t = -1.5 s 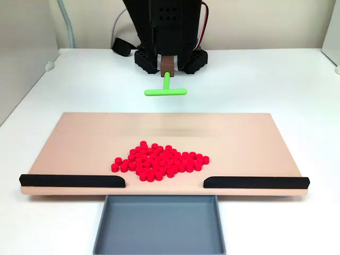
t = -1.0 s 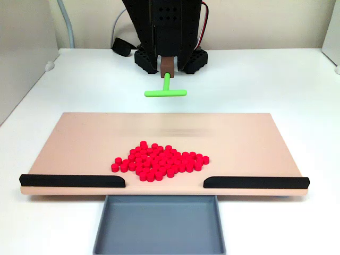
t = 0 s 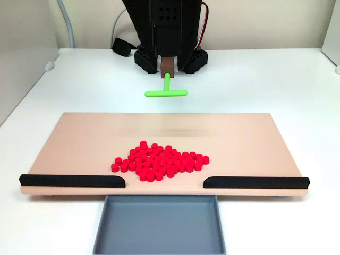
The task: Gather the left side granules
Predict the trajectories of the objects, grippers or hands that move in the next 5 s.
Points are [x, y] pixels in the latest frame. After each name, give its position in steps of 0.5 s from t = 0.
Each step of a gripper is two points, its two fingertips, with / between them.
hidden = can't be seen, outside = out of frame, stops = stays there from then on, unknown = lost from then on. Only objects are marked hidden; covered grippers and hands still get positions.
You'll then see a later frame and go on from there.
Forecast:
green T-shaped pusher with brown handle: [167, 79] [167, 79] [167, 79] [168, 79] [169, 79] [177, 79] [187, 78] [196, 78] [205, 78] [215, 82] [222, 78]
gripper: [160, 67]/[167, 67] [160, 67]/[167, 67] [160, 67]/[168, 67] [160, 67]/[168, 67] [162, 67]/[170, 67] [172, 67]/[179, 67] [181, 66]/[189, 67] [191, 66]/[199, 66] [204, 64]/[211, 66] [217, 68]/[224, 70] [229, 65]/[235, 67]

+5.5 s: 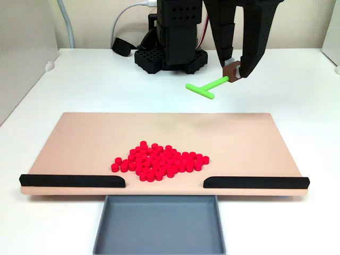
green T-shaped pusher with brown handle: [218, 81] [227, 87] [236, 95] [246, 111] [247, 121] [246, 130] [244, 139] [241, 141] [241, 143] [244, 146] [244, 151]
gripper: [230, 69]/[235, 72] [238, 75]/[243, 78] [255, 83]/[259, 86] [265, 101]/[270, 104] [263, 111]/[267, 115] [266, 120]/[269, 125] [264, 130]/[267, 134] [260, 133]/[263, 138] [260, 135]/[263, 140] [265, 137]/[268, 141] [267, 143]/[269, 148]

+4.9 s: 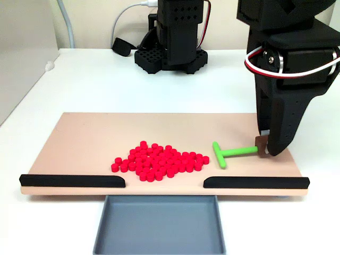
green T-shaped pusher with brown handle: [244, 150] [244, 154] [245, 155] [245, 155] [244, 156] [235, 157] [228, 157] [222, 158] [219, 158] stops
gripper: [266, 142]/[268, 146] [265, 147]/[267, 152] [265, 151]/[268, 156] [264, 151]/[266, 156] [256, 153]/[258, 159] [247, 155]/[248, 160] [240, 156]/[241, 161] [235, 156]/[236, 162] stops

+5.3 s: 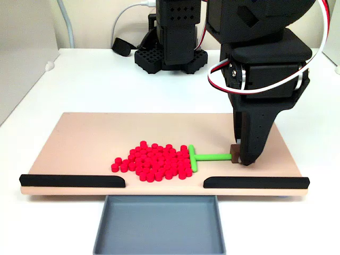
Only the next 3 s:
green T-shaped pusher with brown handle: [218, 157] [235, 131] [233, 82] [186, 80] [169, 79] stops
gripper: [242, 153]/[243, 158] [269, 130]/[272, 135] [245, 73]/[250, 76] [166, 64]/[174, 66] [162, 66]/[170, 66] stops

